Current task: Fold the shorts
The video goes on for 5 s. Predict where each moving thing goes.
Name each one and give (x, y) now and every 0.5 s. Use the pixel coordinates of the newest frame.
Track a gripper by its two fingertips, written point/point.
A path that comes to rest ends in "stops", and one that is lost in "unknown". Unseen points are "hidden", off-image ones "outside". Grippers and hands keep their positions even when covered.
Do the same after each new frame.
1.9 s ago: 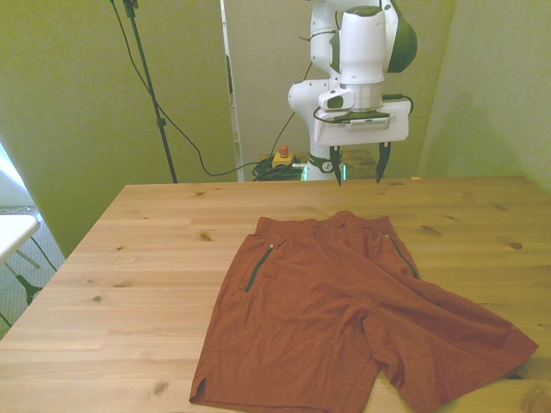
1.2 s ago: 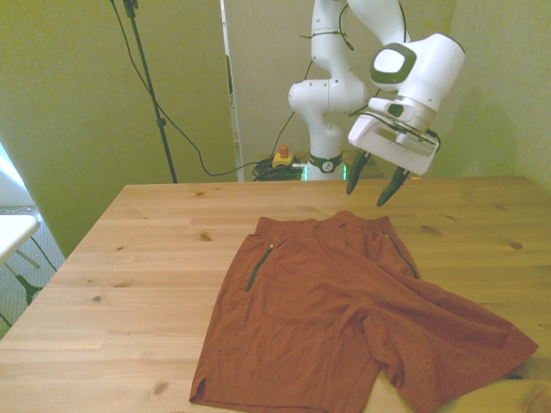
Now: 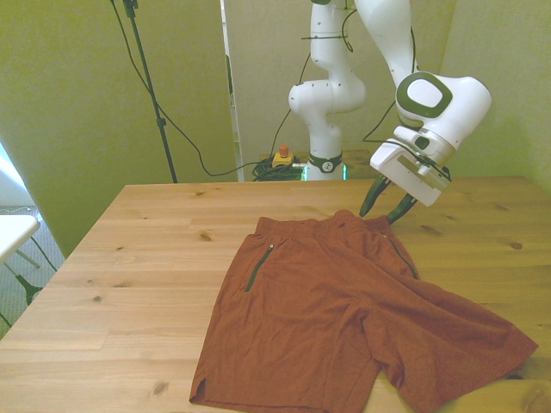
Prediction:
rust-orange shorts: (342, 321) (342, 321) (341, 320) (339, 315) (332, 309) (318, 304) (308, 306) stops
gripper: (364, 212)/(386, 225) (367, 218)/(380, 226) (376, 221)/(378, 223) (363, 195)/(363, 195) (329, 184)/(329, 184) (280, 184)/(280, 184) (249, 216)/(249, 216) (236, 219)/(245, 223) (264, 193)/(292, 204) (344, 204)/(366, 218) (367, 222)/(387, 233)

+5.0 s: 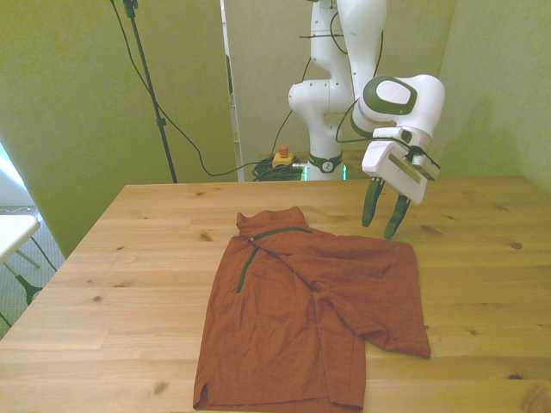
rust-orange shorts: (305, 306) (305, 306) (305, 306) (305, 306) (304, 306) (301, 308) (292, 315) (284, 321) (277, 323) (273, 325) (271, 325)
gripper: (367, 222)/(387, 233) (379, 234)/(399, 244) (379, 238)/(400, 247) (378, 245)/(393, 251) (383, 250)/(388, 252) (369, 242)/(369, 242) (317, 253)/(317, 253) (274, 271)/(274, 271) (219, 292)/(219, 292) (171, 311)/(185, 318) (252, 264)/(284, 272)

